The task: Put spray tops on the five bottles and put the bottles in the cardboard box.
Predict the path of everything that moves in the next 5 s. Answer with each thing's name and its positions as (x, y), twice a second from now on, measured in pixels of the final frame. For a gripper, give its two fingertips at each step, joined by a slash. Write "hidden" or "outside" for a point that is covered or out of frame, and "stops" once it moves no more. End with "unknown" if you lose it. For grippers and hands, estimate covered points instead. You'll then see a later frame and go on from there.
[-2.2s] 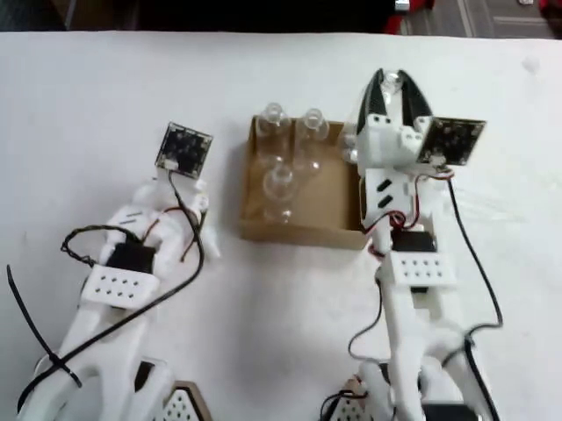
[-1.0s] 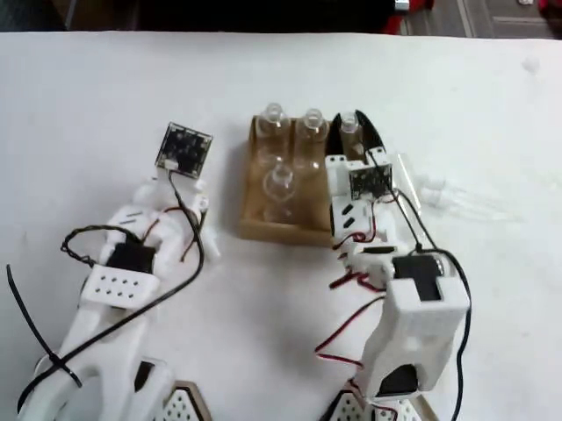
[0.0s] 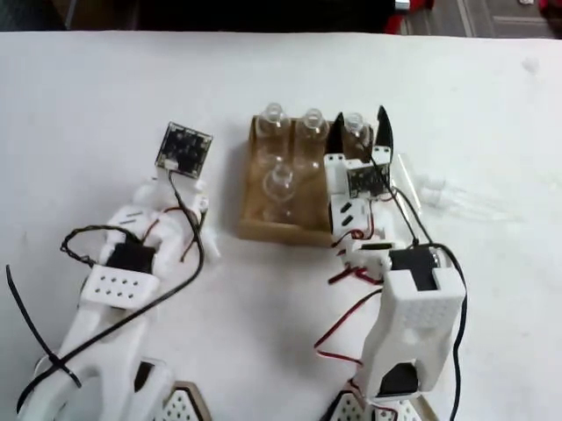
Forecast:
right gripper: (341, 112)/(381, 106) (336, 109)/(378, 102) (387, 81)/(437, 78) (463, 139)/(520, 134) (502, 210)/(548, 202) (530, 279)/(560, 268) (518, 288)/(560, 270) (518, 288)/(560, 270) (517, 288)/(560, 271) (517, 270)/(560, 259) (496, 235)/(539, 228)

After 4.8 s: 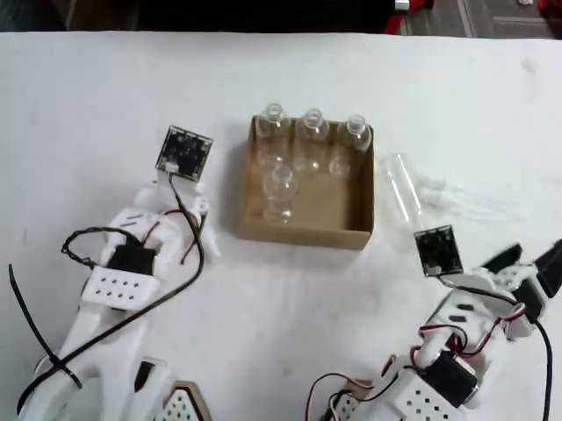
clear plastic bottle: (404, 198) (404, 198) (404, 198) (404, 198) (403, 200) (412, 204) (401, 215) (389, 222) (388, 222) (388, 223) (391, 219)
right gripper: (519, 245)/(560, 239) (462, 220)/(503, 213) (419, 230)/(457, 218) (404, 233)/(437, 220) (404, 232)/(433, 221) (428, 219)/(458, 208) (434, 227)/(468, 216) (414, 245)/(449, 236) (400, 251)/(433, 244) (386, 256)/(417, 252) (384, 255)/(411, 253)

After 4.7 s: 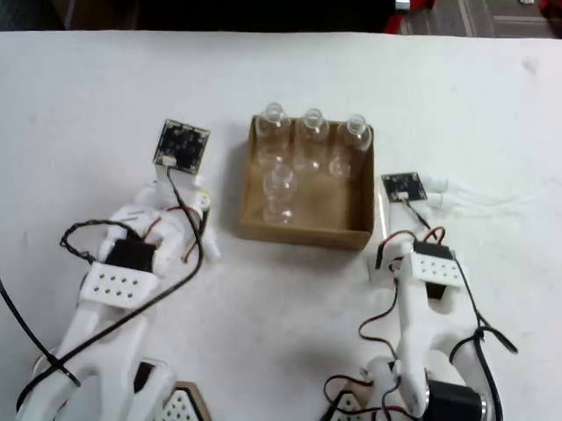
clear plastic bottle: (387, 223) (393, 216) (400, 209) (402, 190) (300, 226) (263, 237) (274, 234) (290, 231) (320, 215) (353, 196) (346, 196)
left gripper: (181, 189)/(204, 193) (181, 189)/(204, 193) (181, 189)/(204, 193) (181, 188)/(205, 191) (198, 195)/(248, 207) (204, 198)/(260, 211) (204, 197)/(259, 210) (204, 196)/(258, 208) (183, 192)/(236, 198) (156, 188)/(210, 185) (158, 182)/(212, 182)
right gripper: (380, 259)/(411, 255) (386, 253)/(412, 251) (392, 247)/(412, 246) (398, 236)/(418, 233) (324, 261)/(338, 246) (298, 268)/(309, 251) (308, 260)/(320, 243) (324, 250)/(335, 233) (342, 222)/(356, 209) (360, 189)/(378, 182) (345, 187)/(363, 179)

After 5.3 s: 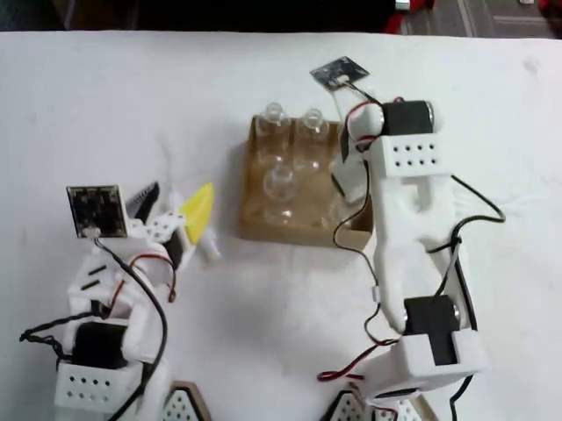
left gripper: (158, 182)/(212, 182) (158, 182)/(212, 182) (158, 182)/(212, 182) (158, 182)/(204, 183) (155, 178)/(190, 181) (150, 172)/(172, 178) (145, 166)/(155, 175) (151, 164)/(157, 175) (164, 165)/(173, 176) (177, 166)/(189, 177) (184, 171)/(200, 181)
right gripper: (342, 190)/(360, 182) (341, 190)/(367, 177) (342, 188)/(376, 173) (374, 200)/(410, 188) (394, 205)/(430, 198) (406, 207)/(441, 205) (418, 208)/(452, 211) (422, 208)/(456, 213) (421, 208)/(455, 212) stops

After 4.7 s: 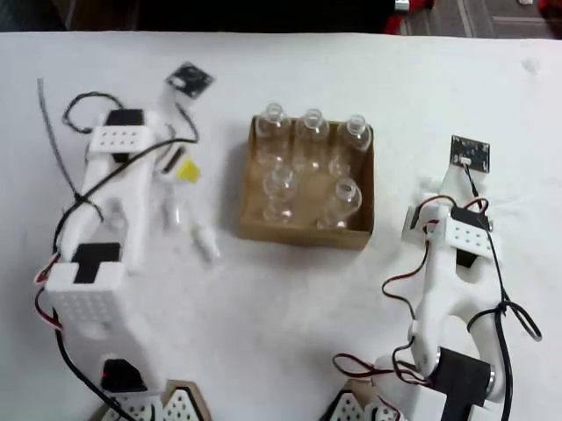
white spray top: (199, 227) (199, 227) (199, 227) (184, 236) (158, 245) (148, 248) stops
white spray top: (171, 195) (171, 195) (171, 195) (165, 193) (149, 193) (147, 190) (148, 189) (148, 189) hidden hidden hidden
left gripper: (183, 167)/(196, 178) (184, 174)/(203, 182) (174, 184)/(201, 186) (160, 187)/(179, 192) (126, 181)/(142, 180) (132, 159)/(150, 156) (145, 153)/(167, 161) (144, 171)/(156, 198) (156, 181)/(158, 213) (168, 188)/(168, 219) (162, 189)/(163, 220)
right gripper: (419, 207)/(453, 211) (416, 206)/(450, 210) (414, 206)/(449, 210) (414, 206)/(448, 210) (414, 206)/(448, 210) (411, 206)/(445, 209) (408, 205)/(443, 208) stops

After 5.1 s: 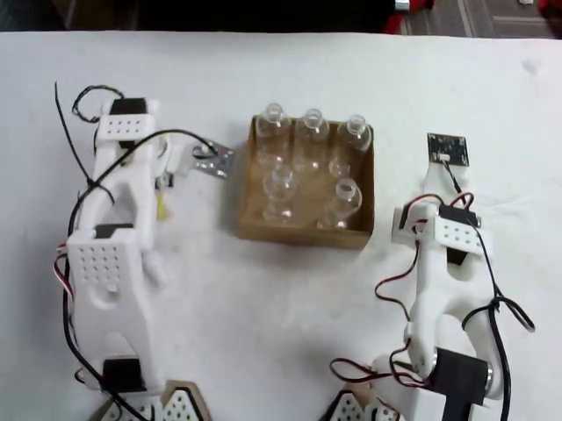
white spray top: hidden hidden hidden (166, 158) (175, 98) (205, 74) (230, 56) (261, 40) (267, 45) (262, 52) (248, 59)
left gripper: (161, 189)/(162, 220) (164, 198)/(164, 221) (170, 196)/(170, 211) (179, 166)/(181, 174) (186, 87)/(196, 92) (205, 44)/(221, 48) (231, 4)/(248, 6) (265, 0)/(280, 0) (271, 0)/(286, 0) (267, 4)/(283, 5) (245, 11)/(267, 12)

